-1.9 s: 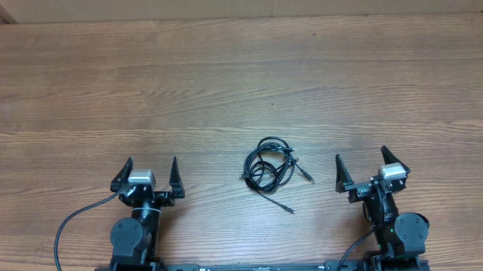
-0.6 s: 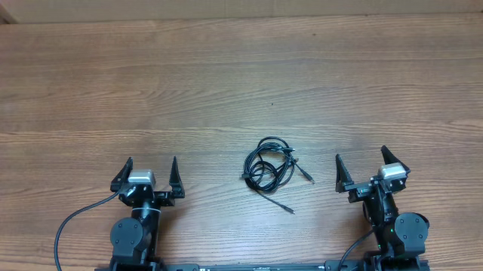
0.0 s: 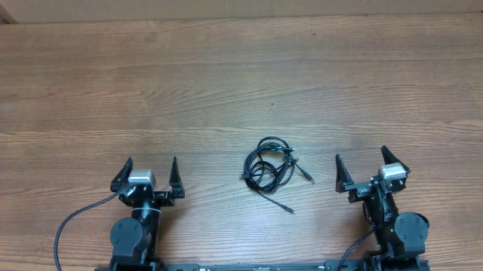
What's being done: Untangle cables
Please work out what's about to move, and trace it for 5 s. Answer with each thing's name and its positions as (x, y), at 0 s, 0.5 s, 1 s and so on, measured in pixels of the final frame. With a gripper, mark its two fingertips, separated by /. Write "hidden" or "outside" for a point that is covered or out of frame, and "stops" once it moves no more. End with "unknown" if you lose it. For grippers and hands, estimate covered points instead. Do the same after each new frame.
robot's left gripper: (133, 159)/(174, 158) (133, 159)/(174, 158) (133, 159)/(174, 158) (136, 159)/(176, 159) (142, 160)/(182, 164) (144, 149)/(185, 156) (161, 129)/(200, 142) (206, 132)/(237, 151) (221, 145)/(249, 162) (225, 150)/(252, 165) (227, 155)/(253, 168)

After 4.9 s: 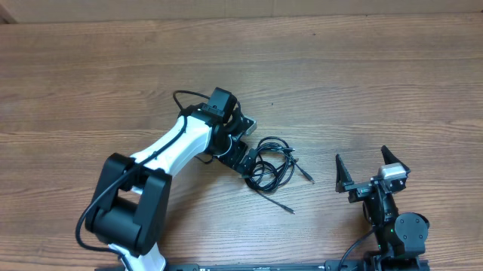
tangled black cable bundle: (270, 167) (270, 166) (271, 167) (268, 169) (270, 154) (321, 125) (345, 87) (339, 77) (343, 88) (345, 92) (343, 93)
robot's left gripper: (226, 153)/(253, 167) (230, 153)/(246, 161) (238, 157)/(254, 169) (247, 162)/(247, 162) (252, 141)/(252, 141) (291, 102)/(291, 102) (319, 87)/(319, 87) (313, 78)/(313, 78) (311, 75)/(311, 75) (320, 83)/(320, 83) (321, 82)/(321, 82)
robot's right gripper: (340, 155)/(381, 147) (340, 155)/(381, 147) (340, 155)/(381, 147) (340, 155)/(381, 147) (340, 155)/(381, 147) (340, 155)/(381, 147) (341, 154)/(378, 149) (343, 157)/(362, 145) (352, 150)/(359, 148) (354, 148)/(360, 149) (358, 148)/(372, 152)

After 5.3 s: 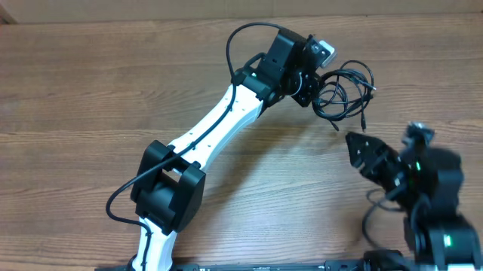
tangled black cable bundle: (343, 93) (346, 97) (356, 108) (358, 107) (358, 108) (355, 105) (353, 104) (352, 104) (356, 104) (356, 104) (353, 101)
robot's left gripper: (322, 83)/(322, 83) (325, 85)/(325, 85) (336, 93)/(336, 93) (340, 94)/(340, 94) (340, 94)/(340, 94) (338, 91)/(338, 91) (335, 89)/(335, 89) (335, 89)/(335, 89) (341, 91)/(341, 91) (335, 88)/(335, 88) (334, 88)/(334, 88)
robot's right gripper: (349, 136)/(364, 146) (338, 130)/(348, 138) (344, 127)/(350, 134) (352, 128)/(355, 133) (351, 133)/(351, 133) (347, 129)/(347, 129) (343, 119)/(343, 119) (340, 120)/(346, 125) (338, 122)/(343, 127) (335, 121)/(343, 130) (339, 123)/(345, 130)

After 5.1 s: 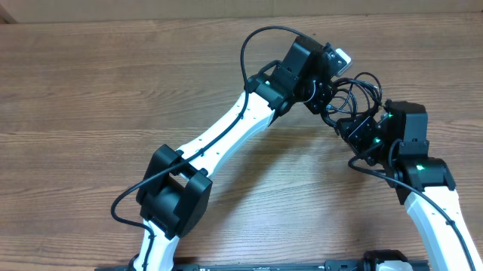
tangled black cable bundle: (352, 101) (354, 100) (355, 95) (349, 83) (331, 77) (323, 76) (317, 80) (284, 121) (260, 124) (262, 122) (269, 125)
robot's left gripper: (334, 88)/(334, 88) (337, 90)/(337, 90) (337, 86)/(337, 86) (332, 80)/(332, 80) (306, 80)/(306, 80) (295, 78)/(295, 78) (299, 76)/(299, 76) (272, 106)/(273, 106) (249, 100)/(249, 100) (249, 99)/(249, 99) (259, 98)/(259, 98)
robot's right gripper: (339, 123)/(345, 130) (342, 128)/(343, 129) (331, 115)/(331, 115) (321, 116)/(321, 116) (330, 129)/(330, 129) (339, 134)/(343, 137) (334, 125)/(350, 143) (325, 120)/(344, 134) (303, 126)/(320, 127) (298, 121)/(310, 120) (303, 123)/(316, 127)

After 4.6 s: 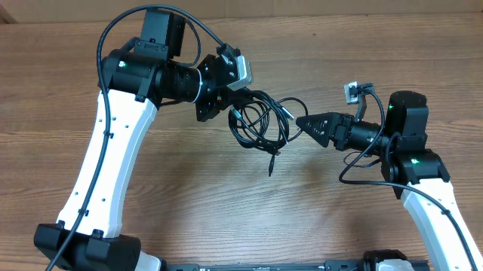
tangled black cable bundle: (263, 122) (271, 126) (261, 124) (251, 104) (271, 94) (293, 100) (298, 104) (299, 108) (300, 114) (296, 113) (280, 103)
robot's left gripper: (251, 97)/(251, 97) (261, 99)/(261, 100) (254, 101)/(254, 101) (227, 82)/(227, 82) (253, 78)/(253, 78) (273, 84)/(273, 84) (278, 88)/(278, 88) (283, 95)/(283, 95) (289, 105)/(289, 105) (279, 100)/(279, 100) (264, 96)/(265, 96)
robot's right gripper: (298, 122)/(310, 121) (307, 123)/(321, 130) (310, 120)/(328, 130) (297, 116)/(308, 119) (298, 114)/(301, 124) (292, 115)/(293, 125) (293, 113)/(296, 124) (301, 108)/(304, 120) (308, 108)/(308, 111) (301, 105)/(301, 105) (293, 109)/(293, 109)

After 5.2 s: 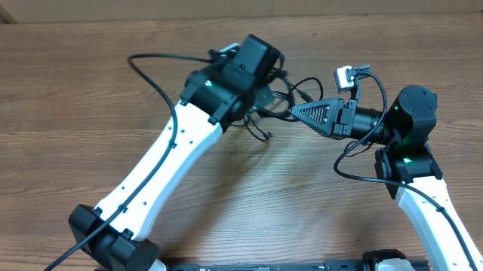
tangled black cable bundle: (274, 99) (243, 94) (224, 90) (235, 103) (257, 111) (284, 99) (287, 94) (275, 88) (251, 81) (259, 83) (292, 96)
robot's left gripper: (247, 95)/(247, 95) (214, 90)/(215, 90) (196, 86)/(197, 86) (196, 76)/(196, 76) (249, 88)/(249, 89) (271, 71)/(271, 71) (271, 68)/(271, 68) (252, 62)/(252, 62) (230, 61)/(230, 61) (239, 66)/(239, 66) (270, 77)/(270, 77)
robot's right gripper: (293, 110)/(293, 110) (292, 115)/(292, 115) (302, 119)/(303, 124) (299, 108)/(307, 126) (296, 113)/(311, 120) (298, 116)/(310, 119) (301, 117)/(307, 119) (308, 122)/(308, 122) (306, 112)/(326, 131) (297, 107)/(313, 120) (297, 105)/(305, 120)

